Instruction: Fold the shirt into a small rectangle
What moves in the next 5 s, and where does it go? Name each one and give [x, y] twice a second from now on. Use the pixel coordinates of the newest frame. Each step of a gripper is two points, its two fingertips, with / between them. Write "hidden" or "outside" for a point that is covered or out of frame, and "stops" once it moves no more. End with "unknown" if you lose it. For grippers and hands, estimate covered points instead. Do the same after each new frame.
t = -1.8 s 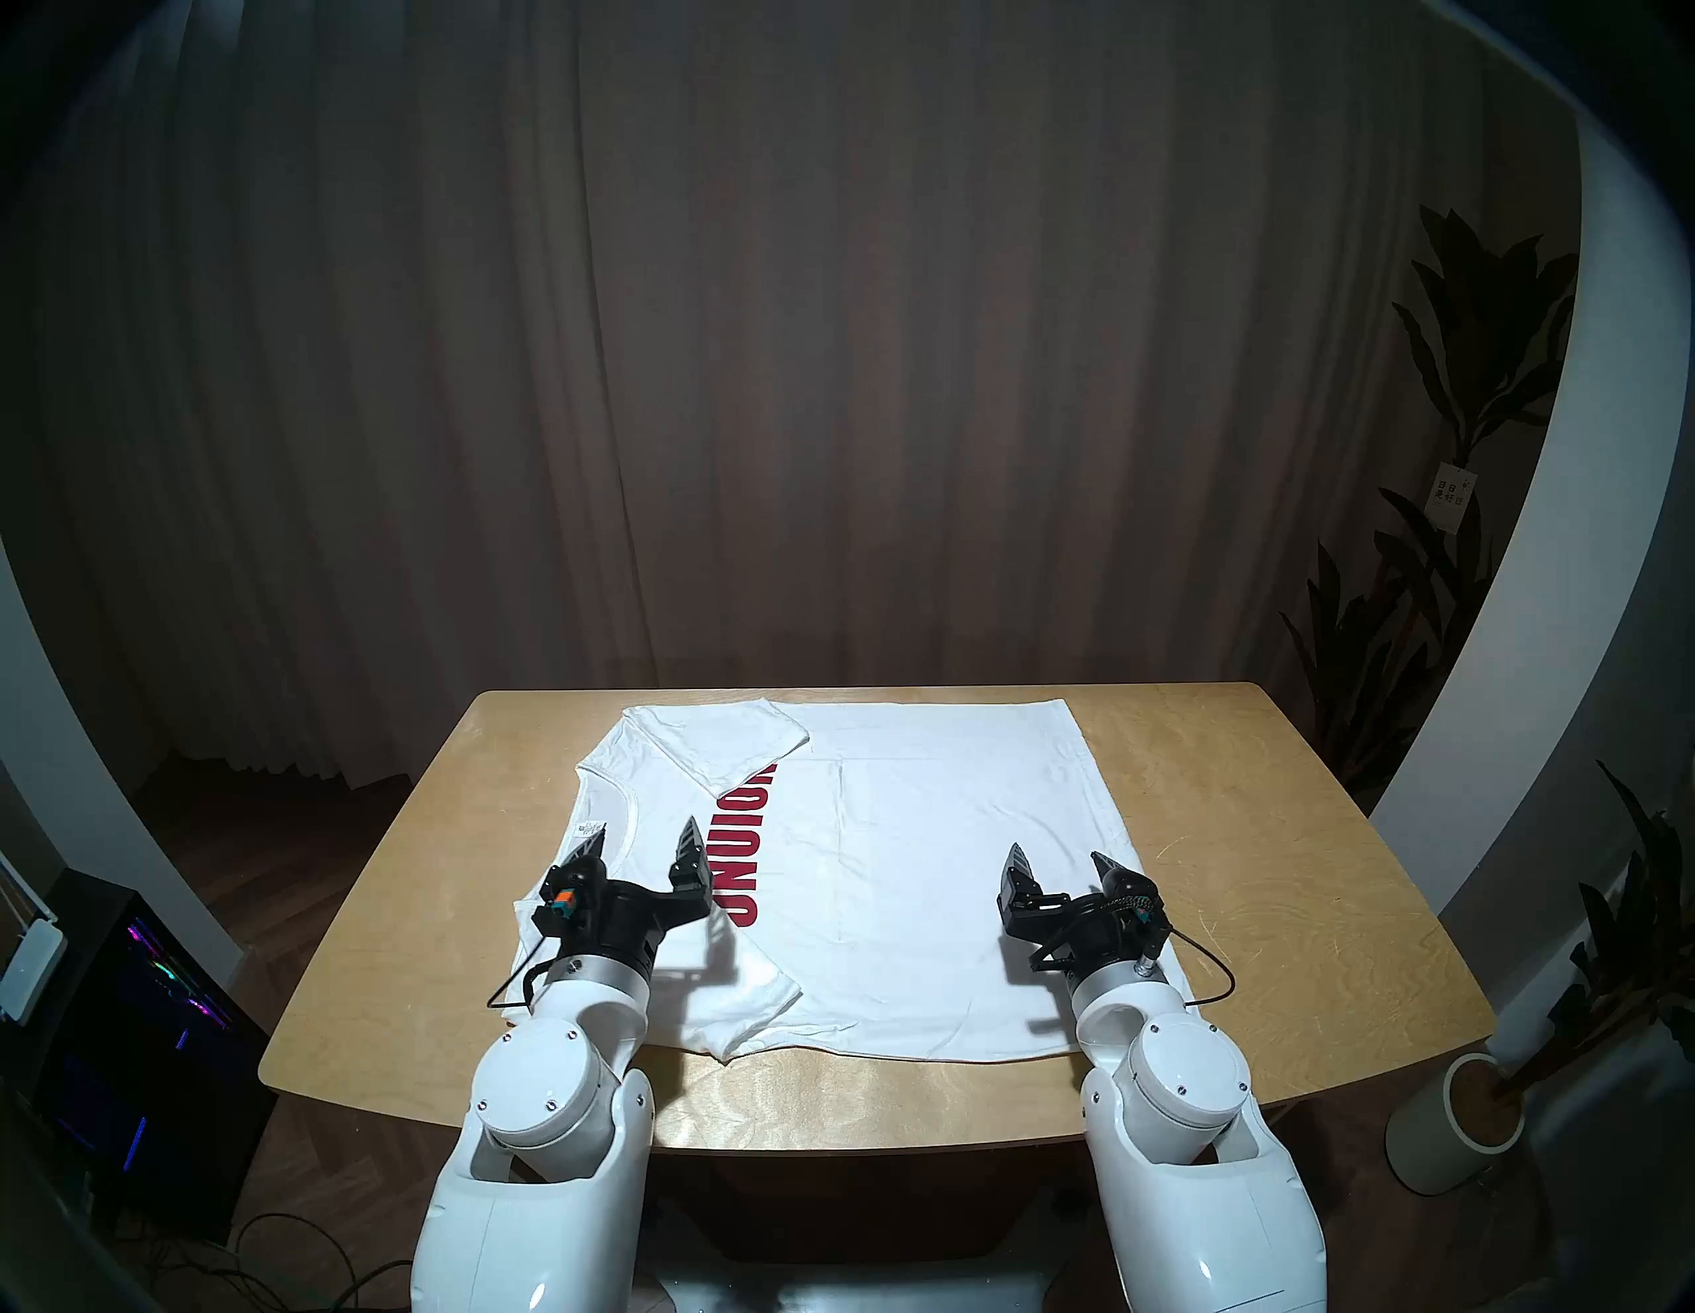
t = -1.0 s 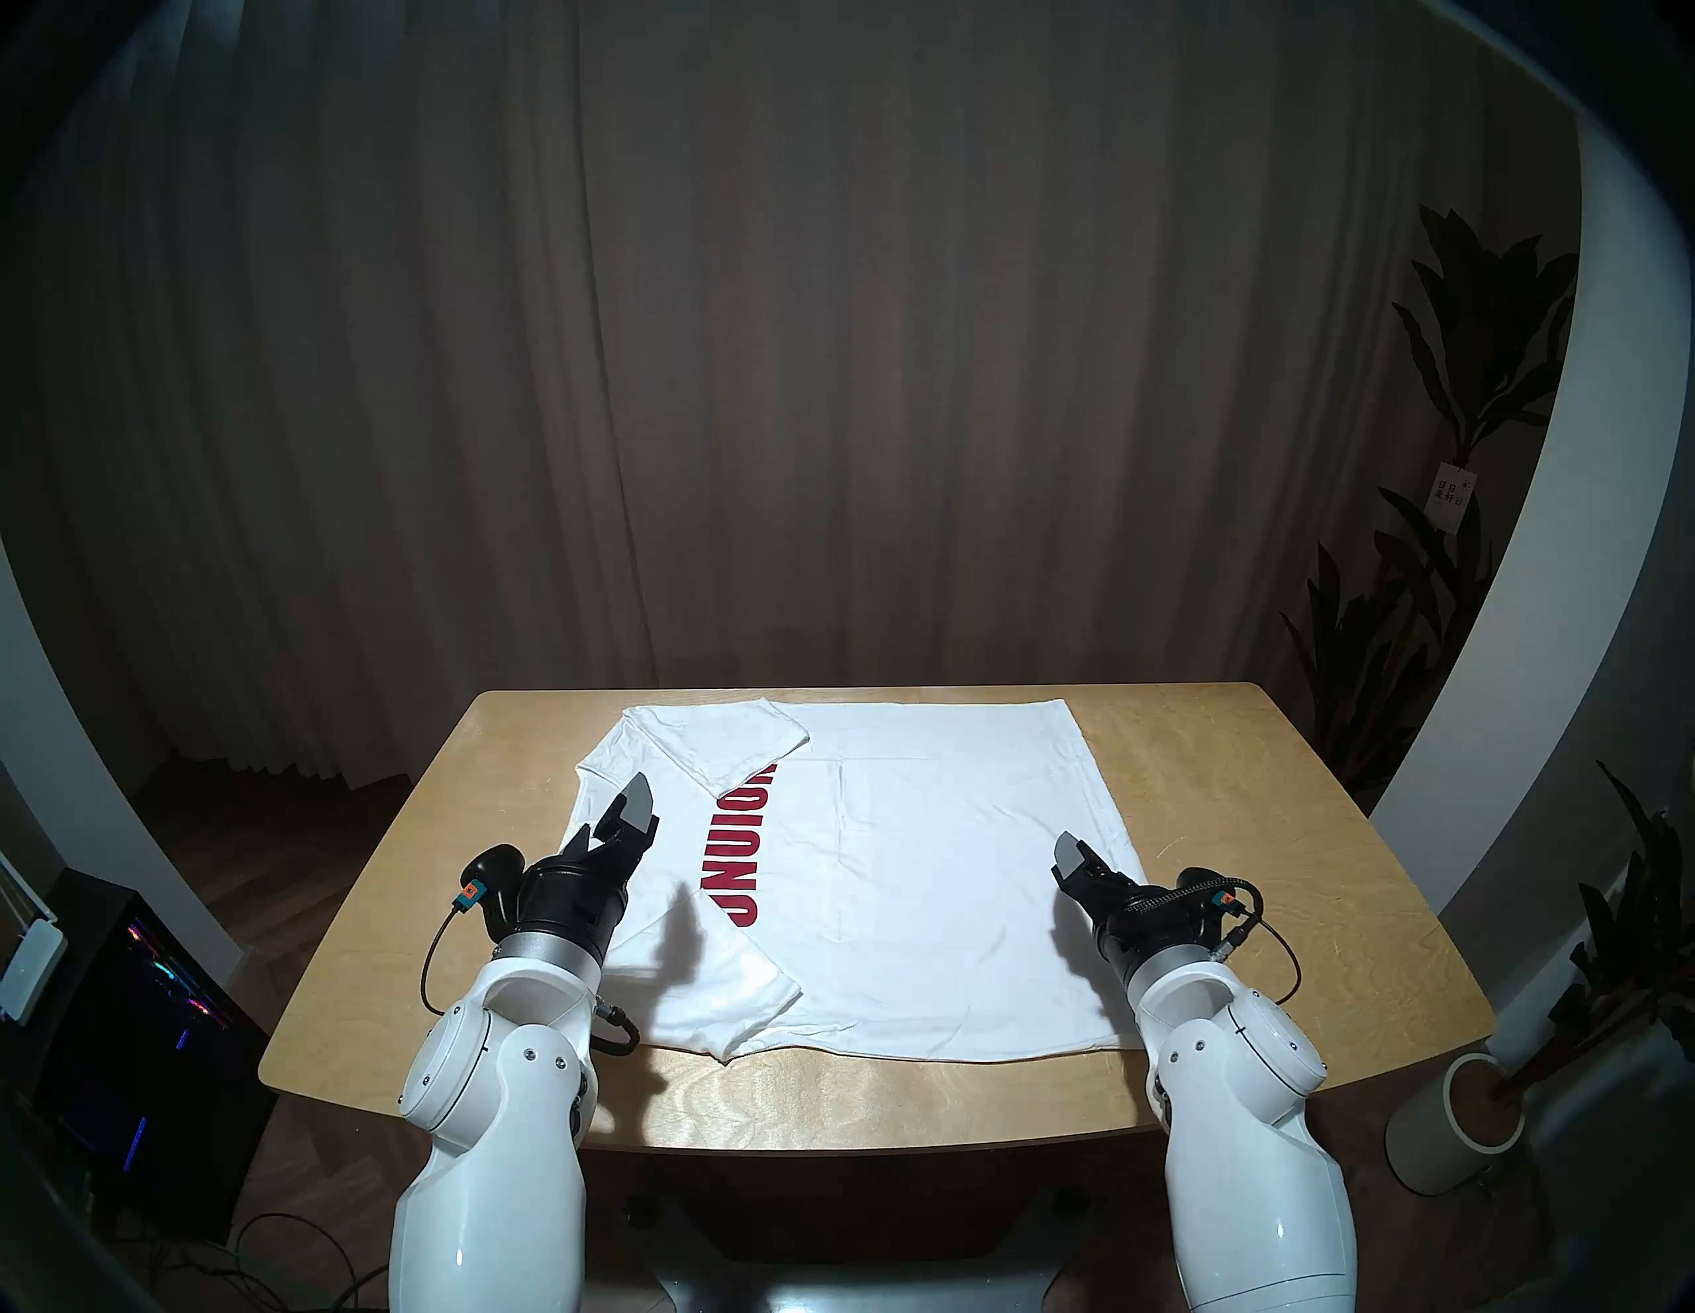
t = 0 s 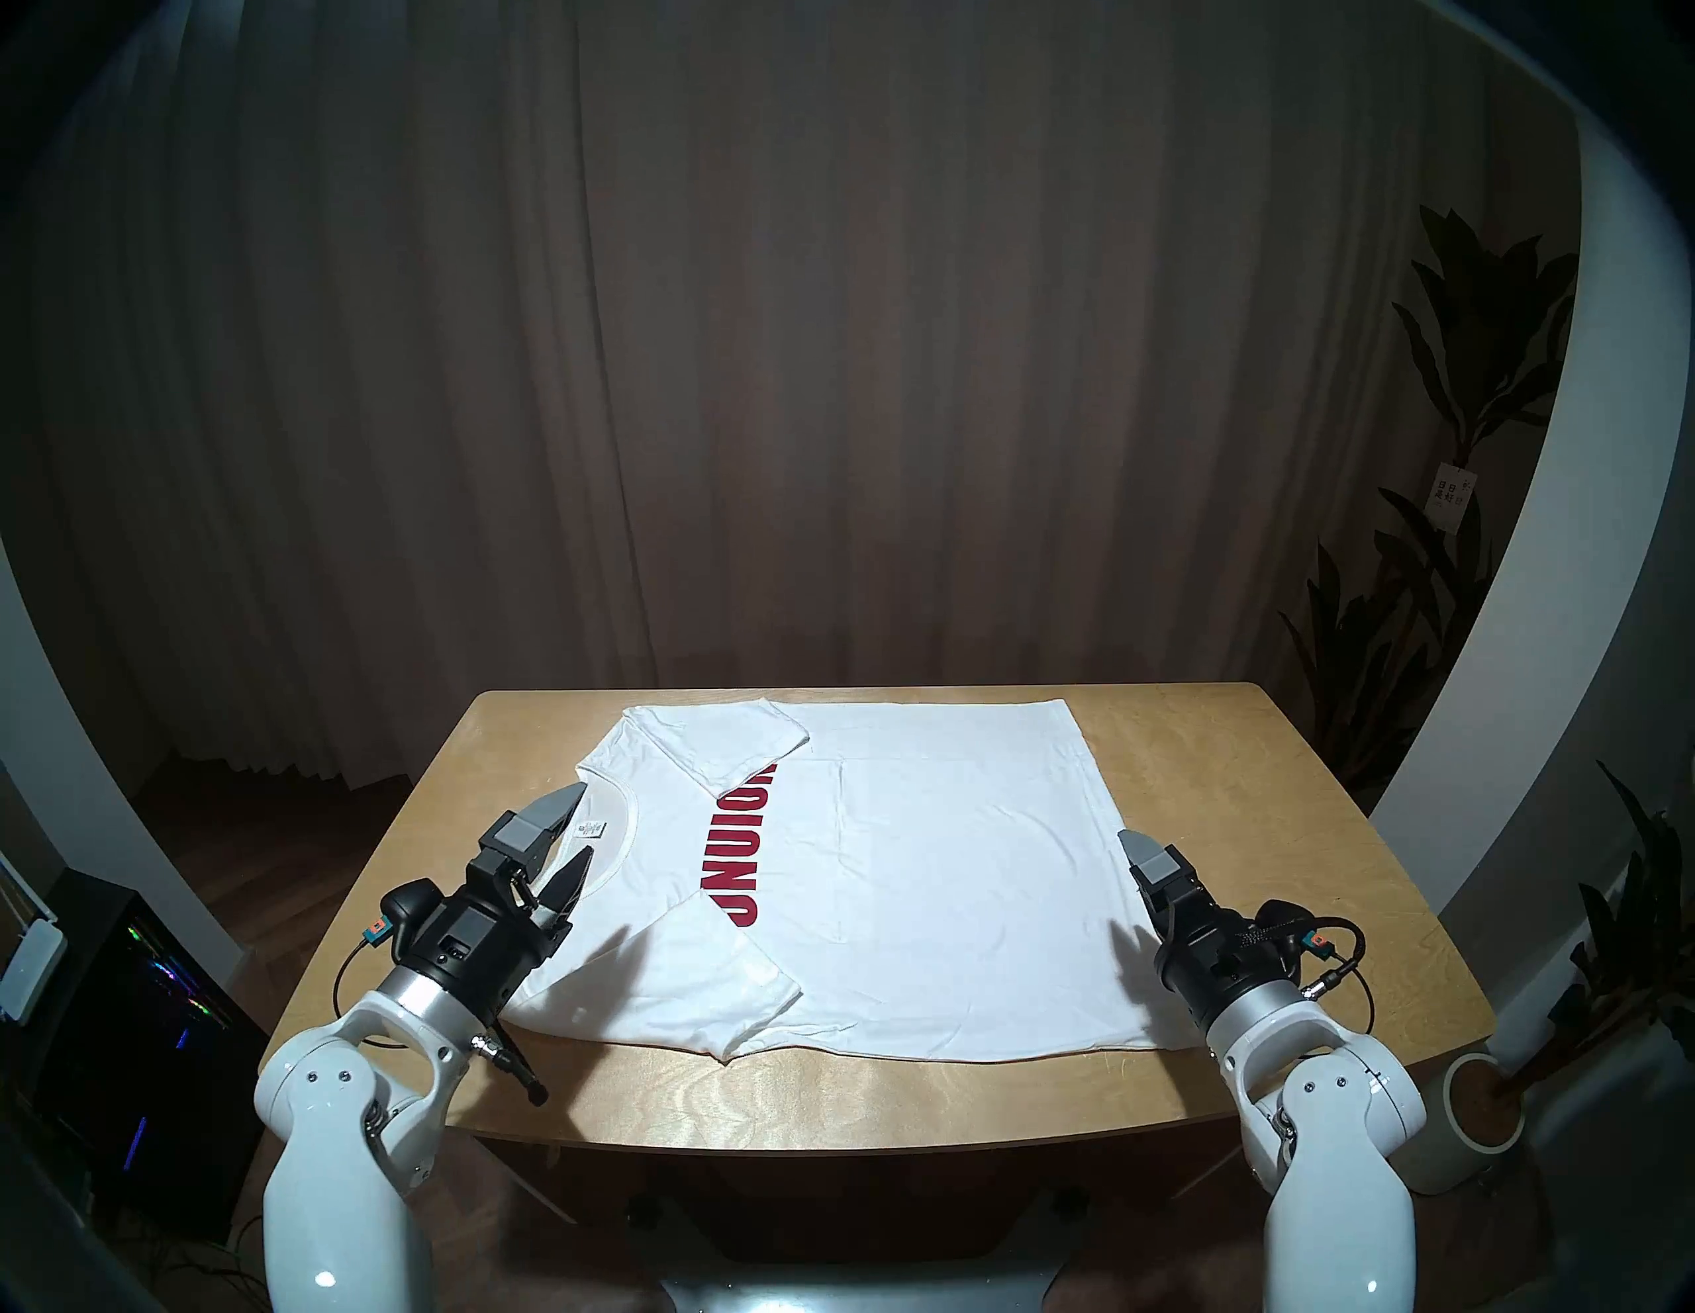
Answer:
robot's left gripper: [594, 846]/[589, 790] [603, 877]/[594, 817] [565, 885]/[543, 822] [565, 920]/[542, 853] [557, 982]/[544, 906] [552, 1008]/[541, 925] [542, 1046]/[531, 962] [568, 1056]/[559, 973] [563, 1047]/[557, 964] [573, 1023]/[569, 943] [569, 1018]/[569, 939]
robot's right gripper: [1135, 886]/[1117, 833] [1146, 900]/[1123, 849] [1142, 927]/[1138, 865] [1159, 954]/[1181, 881] [1147, 1004]/[1176, 924] [1148, 1008]/[1173, 925] [1147, 1015]/[1172, 932] [1149, 1042]/[1174, 959] [1152, 1054]/[1179, 971] [1150, 1063]/[1179, 980] [1153, 1048]/[1181, 967]

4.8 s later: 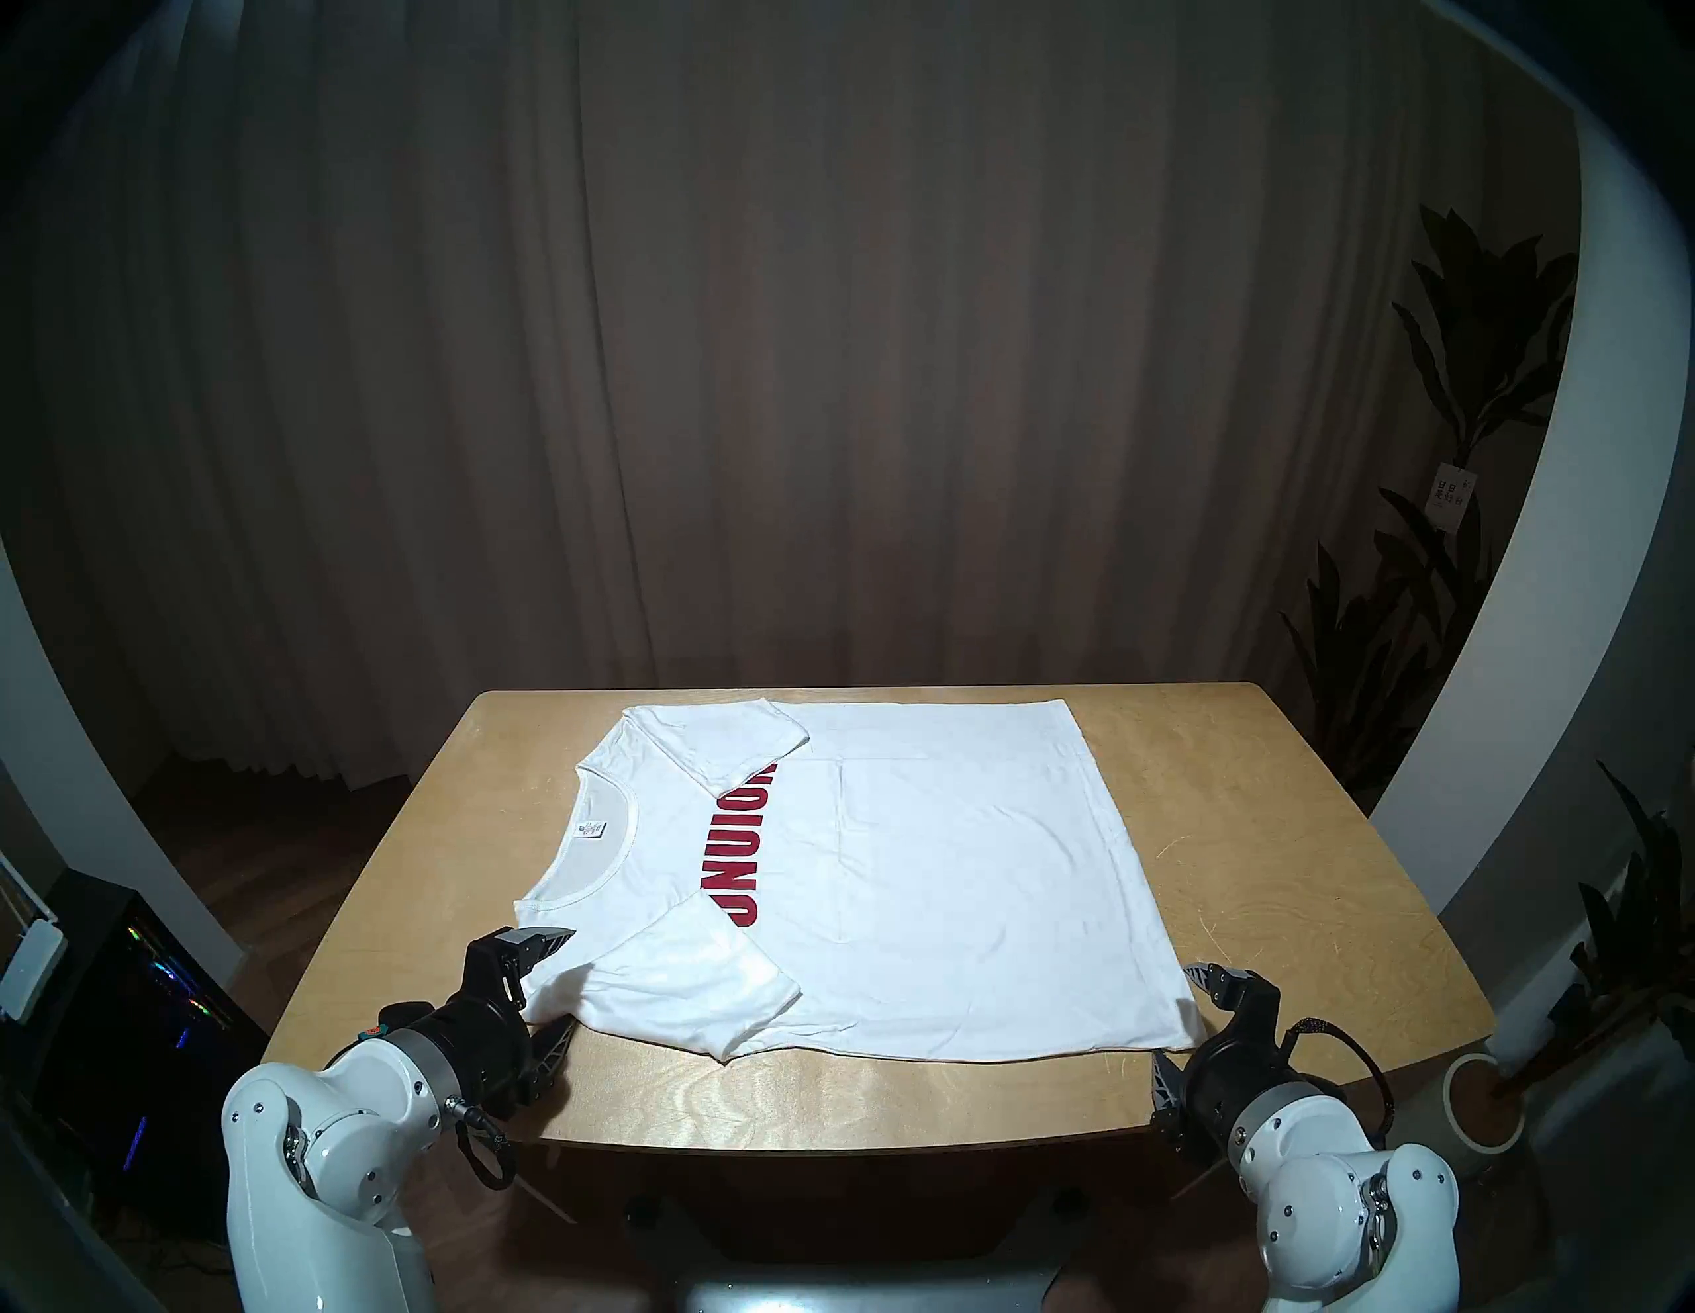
white T-shirt with red lettering: [847, 879] [847, 879] [847, 878] [847, 876] [847, 874] [851, 854] [854, 834] [853, 818] [848, 805] [847, 794] [847, 787]
robot's left gripper: [575, 1019]/[574, 938] [560, 1015]/[562, 937] [573, 1003]/[579, 930] [584, 1004]/[590, 956] [561, 986]/[561, 984] [573, 942]/[573, 940] [568, 871]/[568, 868] [585, 822]/[586, 820] [575, 789]/[575, 787] [592, 755]/[592, 753] [612, 731]/[613, 729]
robot's right gripper: [1153, 1052]/[1183, 971] [1150, 1030]/[1176, 952] [1153, 1011]/[1175, 939] [1155, 1012]/[1168, 966] [1177, 997]/[1178, 994] [1179, 952]/[1180, 950] [1184, 902]/[1185, 899] [1153, 843]/[1154, 841] [1132, 809]/[1133, 806] [1115, 758]/[1116, 756] [1109, 742]/[1110, 740]

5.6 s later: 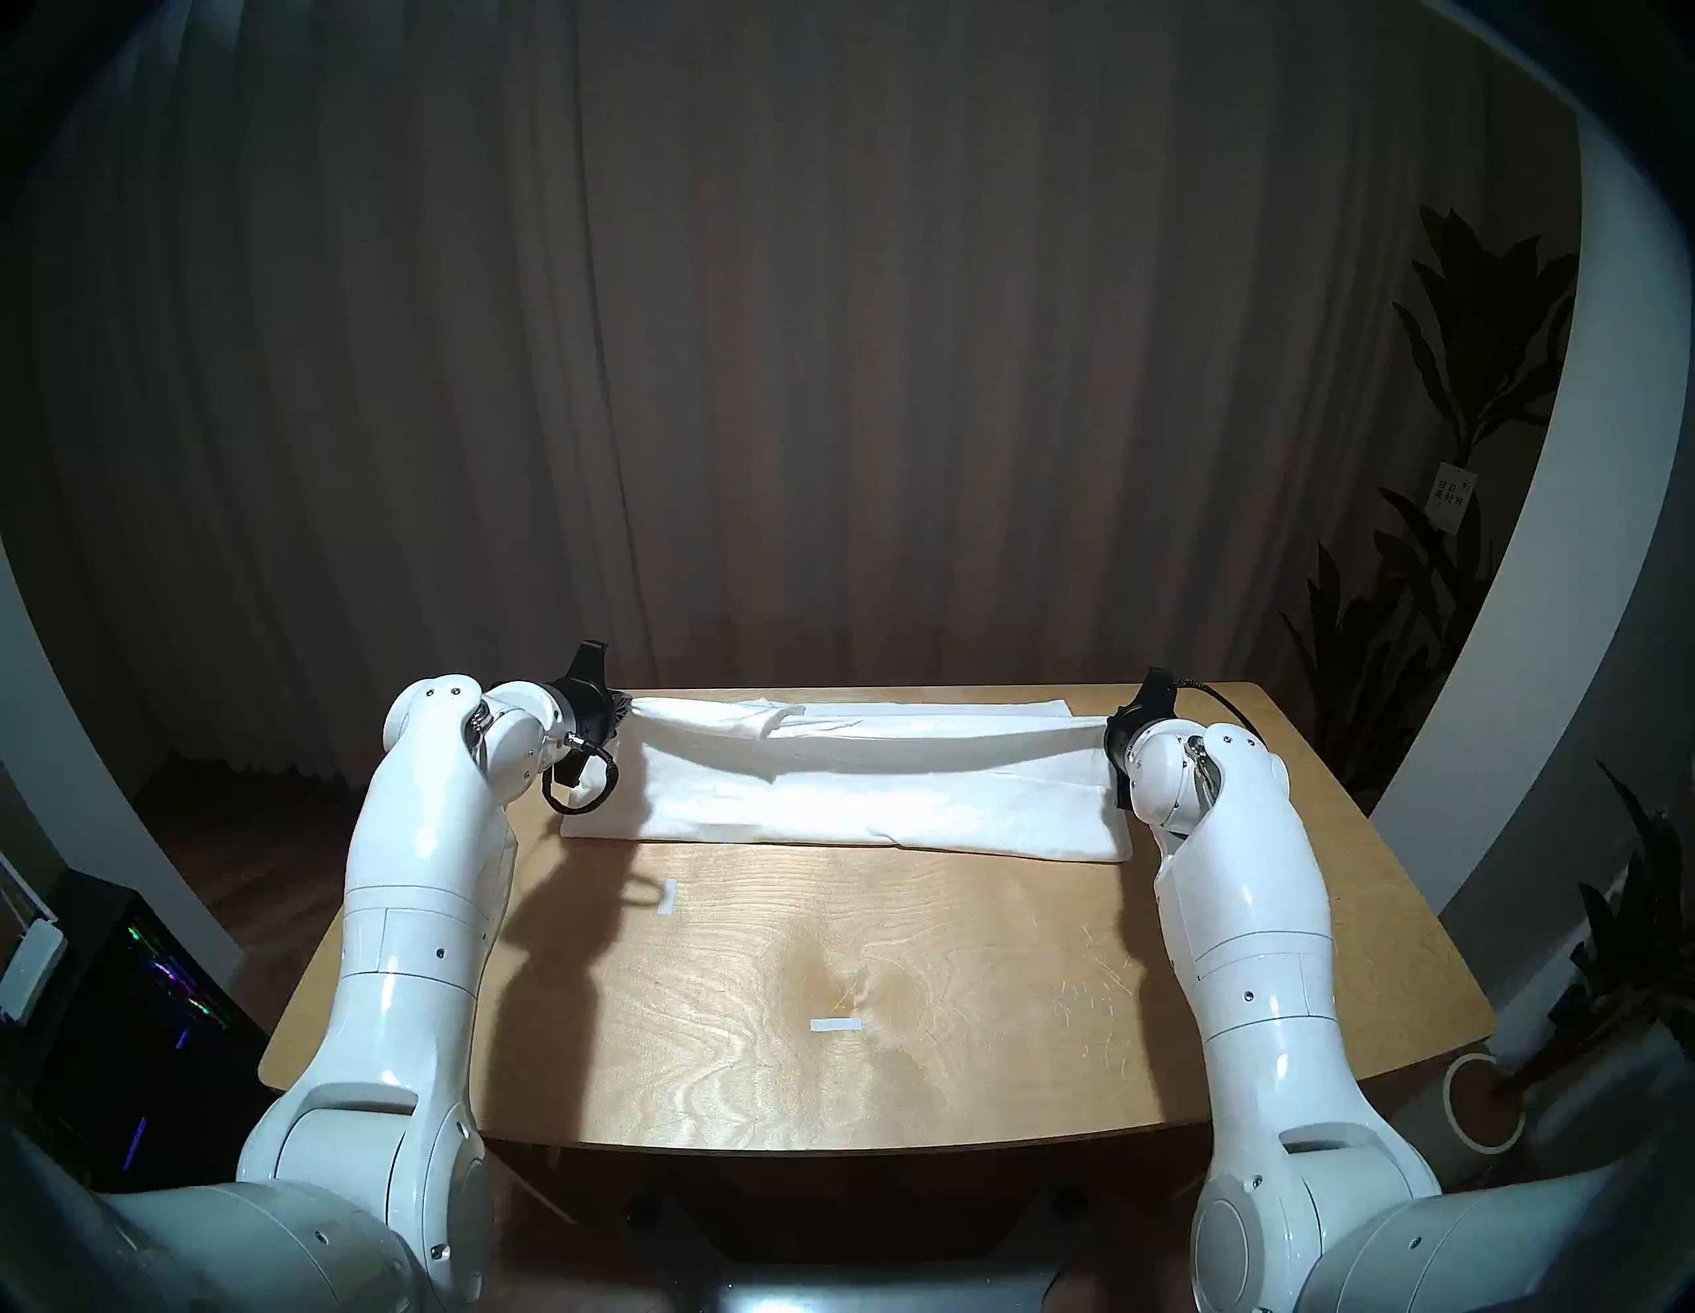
robot's left gripper: [628, 703]/[629, 701] [639, 692]/[640, 690] [651, 688]/[652, 686] [654, 692]/[654, 690] [644, 698]/[658, 647] [641, 670]/[658, 609] [643, 661]/[662, 601] [641, 659]/[660, 601] [644, 694]/[673, 643] [643, 702]/[682, 658] [600, 684]/[643, 642]
robot's right gripper: [1115, 719]/[1116, 717] [1111, 710]/[1112, 708] [1112, 704]/[1113, 702] [1110, 704]/[1111, 702] [1111, 695]/[1115, 677] [1114, 692]/[1130, 631] [1128, 667]/[1142, 605] [1103, 661]/[1108, 599] [1078, 697]/[1067, 638] [1081, 711]/[1061, 655] [1101, 712]/[1071, 661]

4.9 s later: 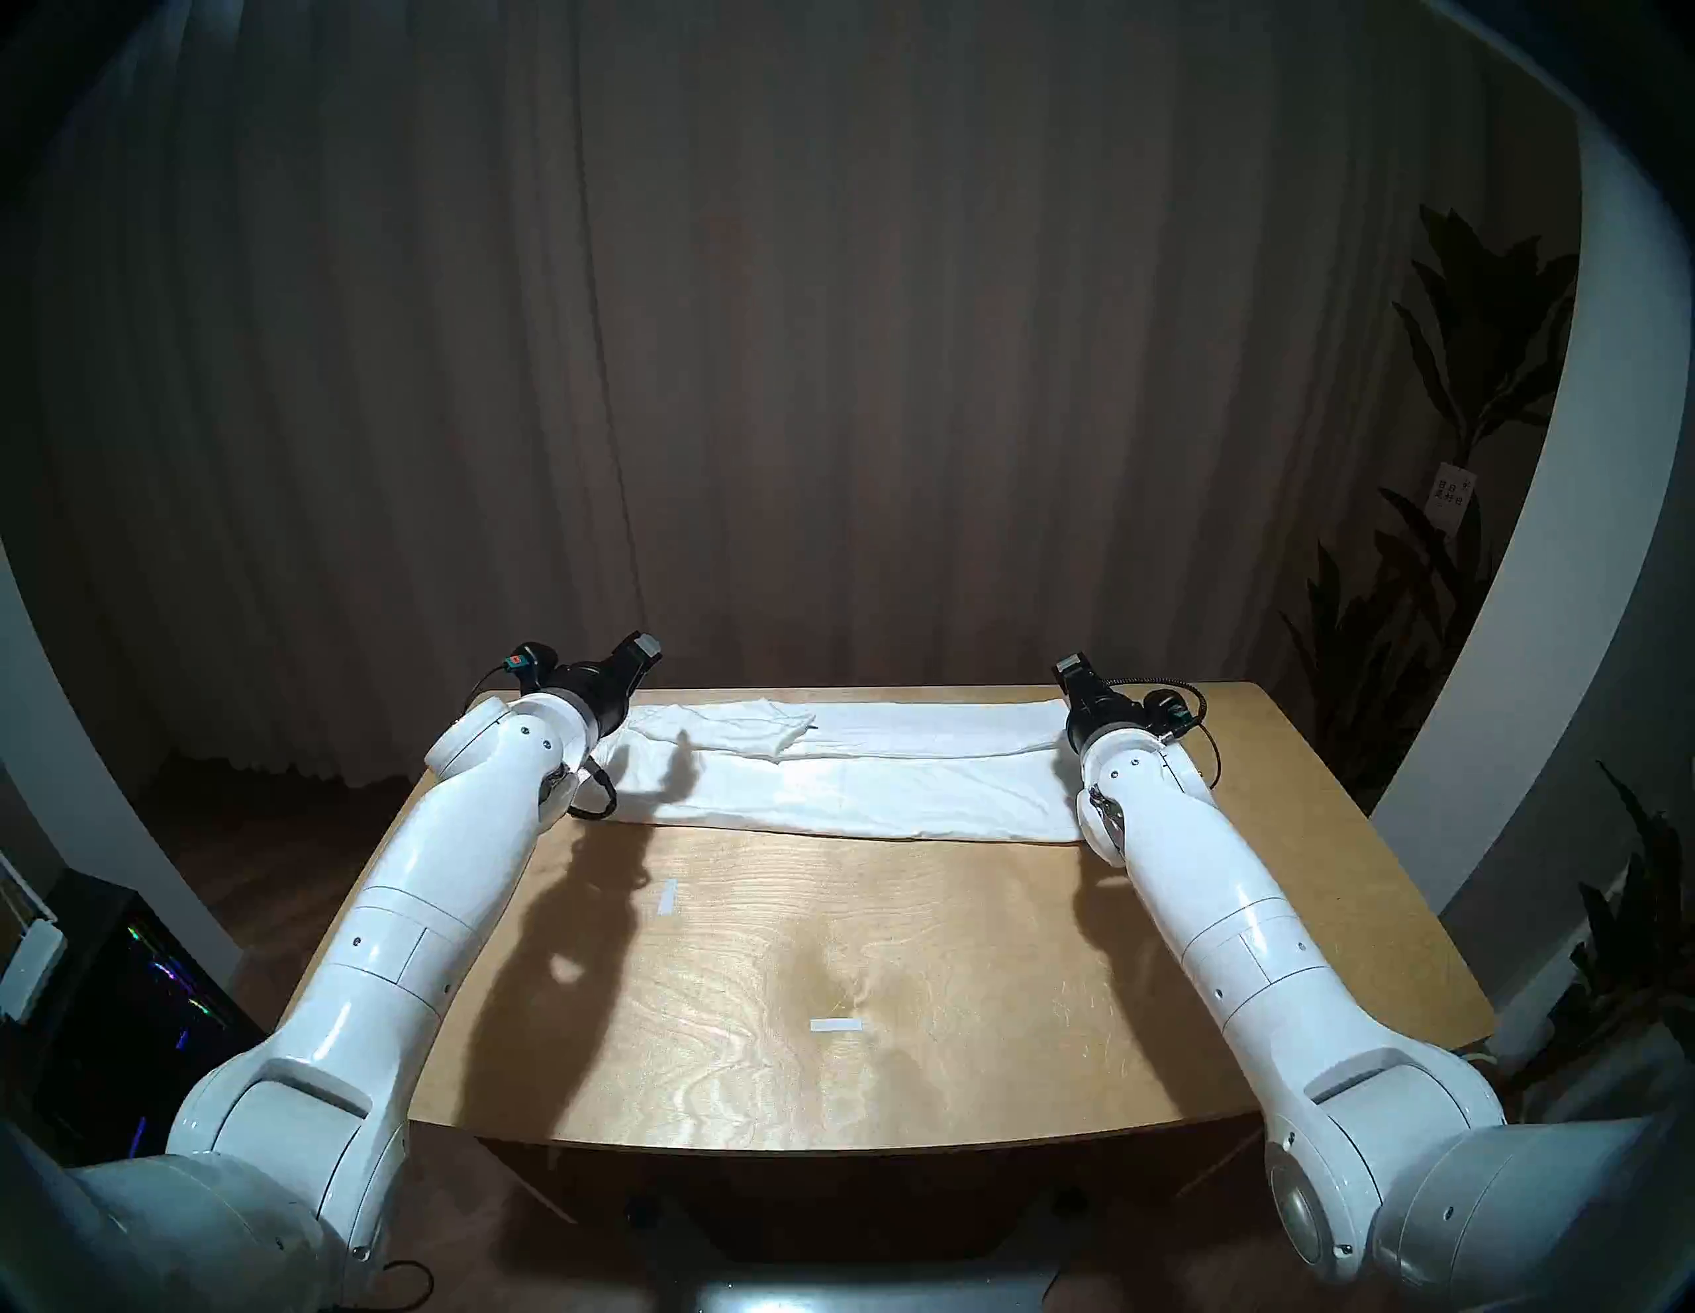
robot's left gripper: [609, 686]/[652, 645] [575, 707]/[616, 663] [570, 750]/[603, 699] [565, 778]/[586, 720] [557, 803]/[563, 736] [584, 832]/[592, 759] [586, 859]/[598, 787] [599, 843]/[609, 775] [587, 828]/[601, 763] [595, 806]/[611, 753] [605, 802]/[625, 754]
robot's right gripper: [1096, 713]/[1068, 661] [1115, 710]/[1080, 664] [1118, 700]/[1076, 660] [1125, 683]/[1077, 652] [1130, 688]/[1069, 677] [1184, 654]/[1115, 653] [1202, 658]/[1129, 656] [1215, 659]/[1141, 655] [1238, 660]/[1161, 653] [1248, 654]/[1169, 647] [1256, 653]/[1176, 644]

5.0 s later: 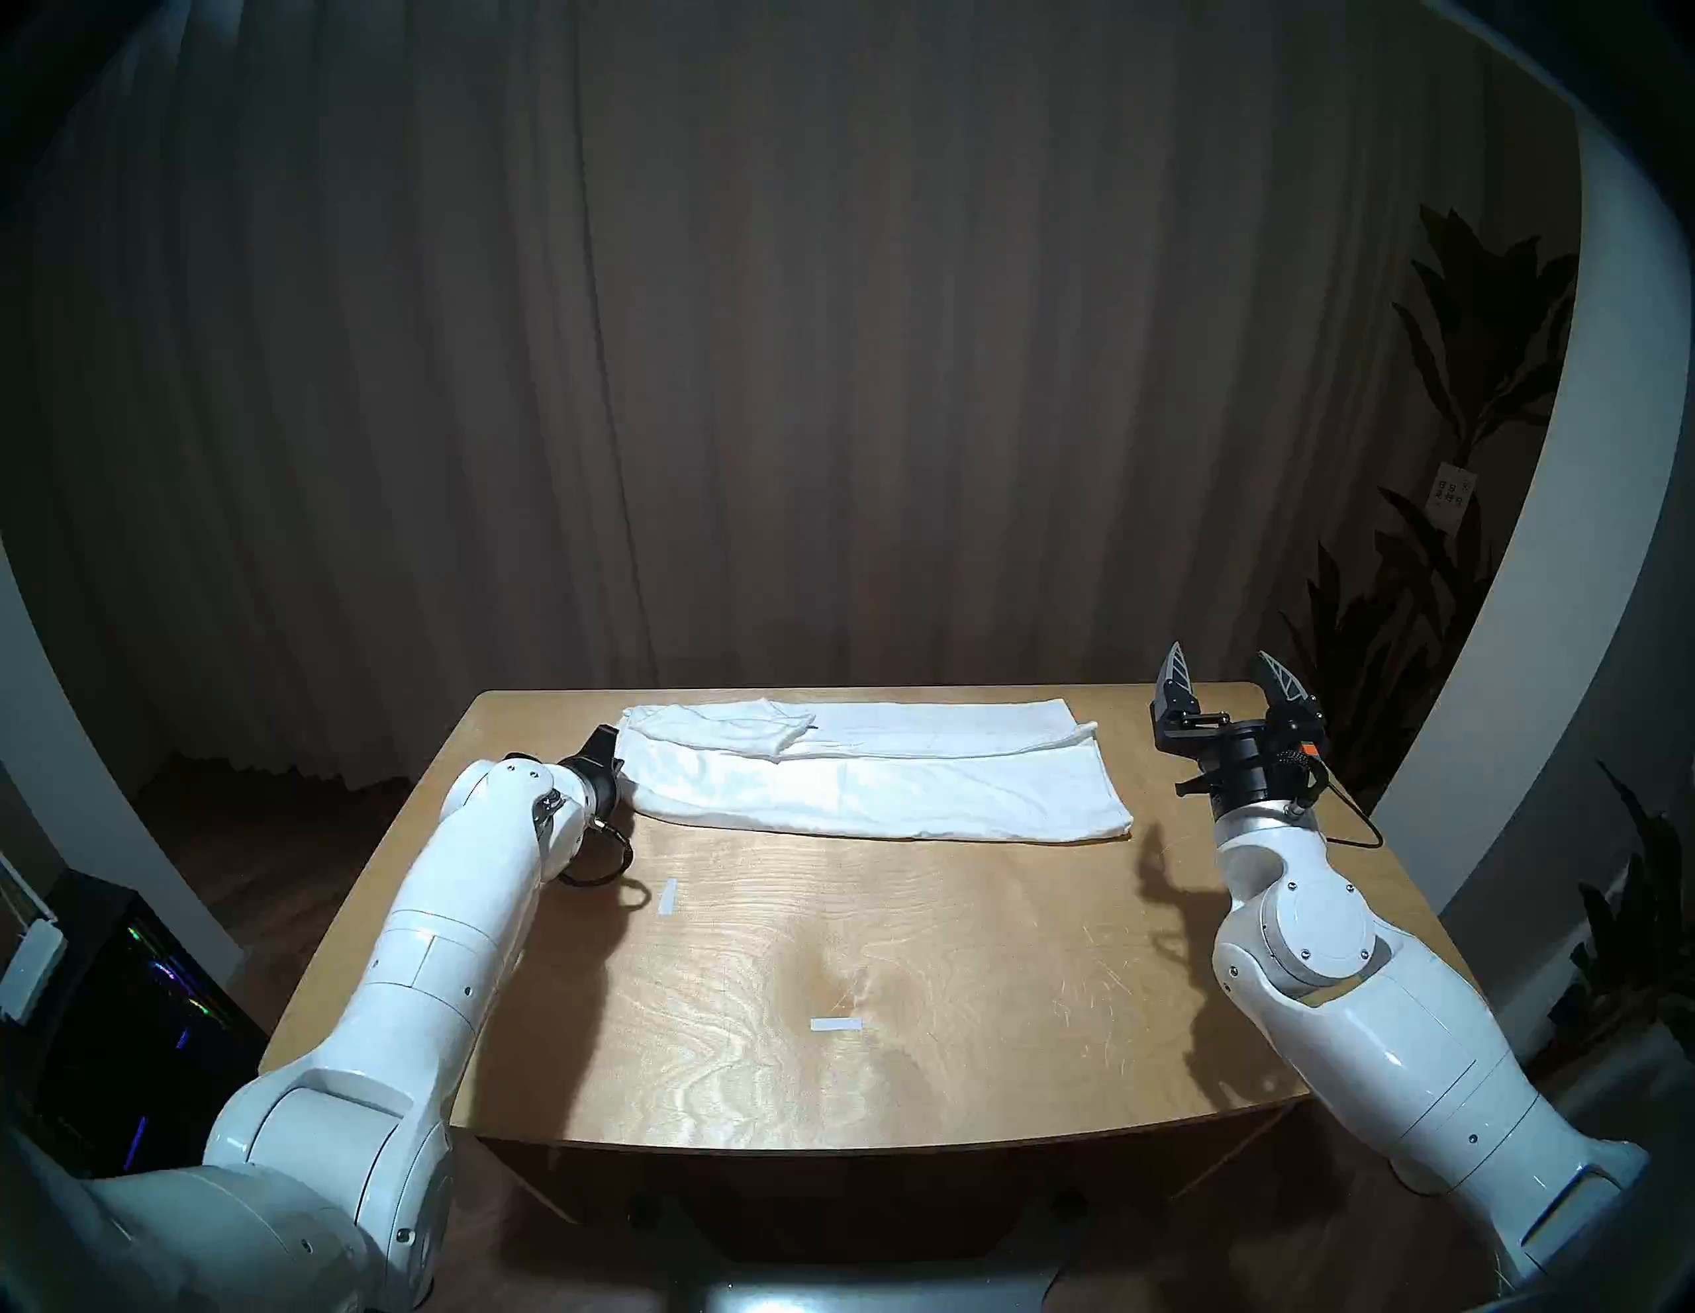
white T-shirt with red lettering: [866, 770] [869, 770] [871, 768] [886, 763] [900, 760] [927, 760] [951, 760] [967, 762] stops
robot's left gripper: [605, 802]/[625, 754] [620, 775]/[629, 757] [672, 750]/[673, 749] [681, 699]/[682, 698] [756, 700]/[758, 698] [841, 700]/[842, 699] [948, 678]/[949, 676] [1032, 704]/[1033, 703] [1066, 753]/[1093, 739] [1061, 764]/[1123, 733] [1038, 685]/[1107, 674]
robot's right gripper: [1256, 653]/[1176, 644] [1272, 661]/[1191, 650] [1289, 687]/[1209, 672] [1290, 706]/[1212, 690] [1308, 717]/[1232, 698] [1334, 743]/[1259, 723] [1359, 758]/[1285, 735] [1393, 780]/[1320, 755] [1425, 800]/[1353, 772] [1443, 789]/[1372, 760] [1438, 752]/[1370, 720]

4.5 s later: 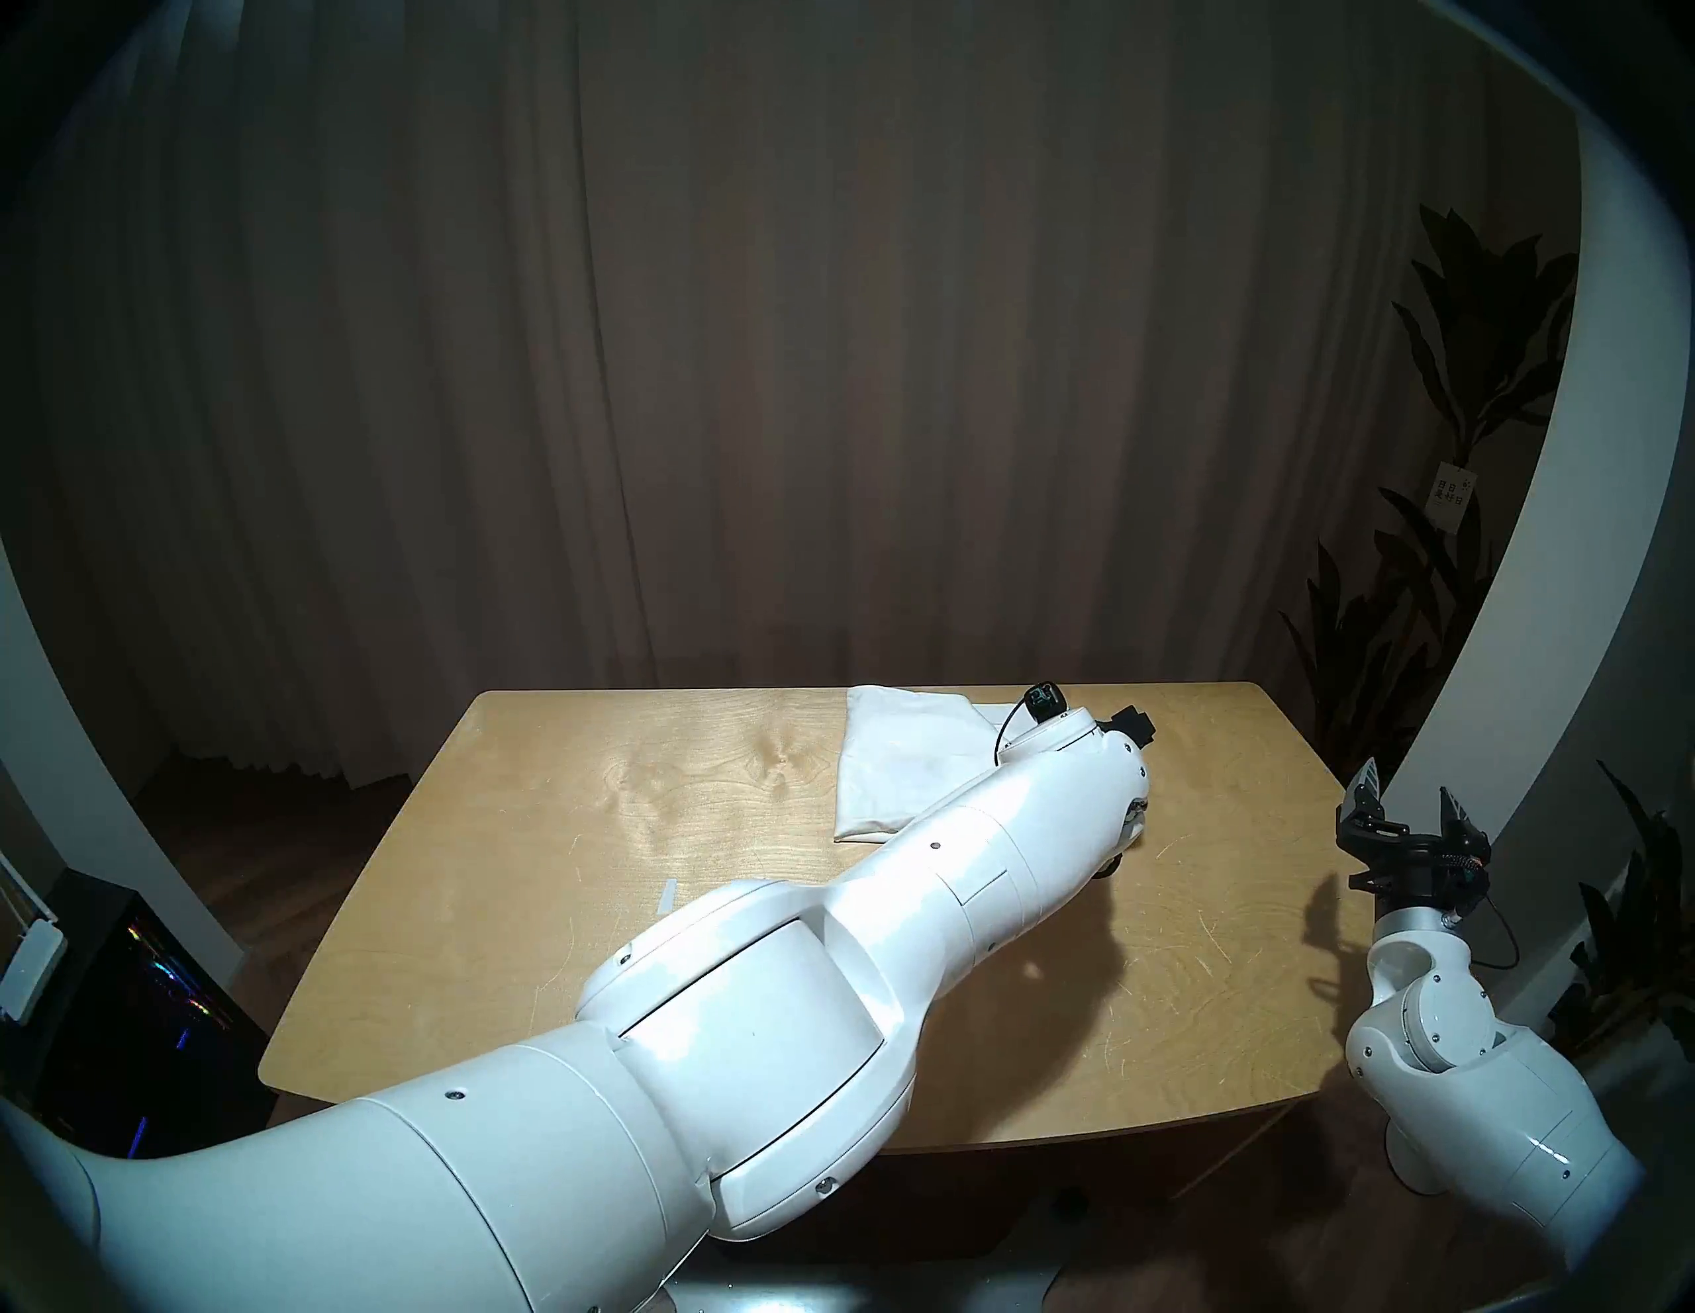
robot's left gripper: [1061, 764]/[1123, 733] [1038, 685]/[1107, 674] [852, 667]/[914, 671] [739, 677]/[800, 688] [672, 674]/[733, 687] [638, 661]/[700, 673] [613, 667]/[675, 679] [609, 677]/[671, 690] [621, 675]/[682, 689] [633, 670]/[694, 685] [629, 661]/[691, 675]
robot's right gripper: [1443, 789]/[1372, 760] [1438, 752]/[1370, 720] [1361, 758]/[1292, 732] [1280, 746]/[1210, 728] [1231, 729]/[1159, 719] [1199, 721]/[1128, 717] [1193, 715]/[1122, 712] [1207, 726]/[1138, 721] [1210, 722]/[1143, 714] [1199, 713]/[1135, 703] [1186, 709]/[1124, 698]

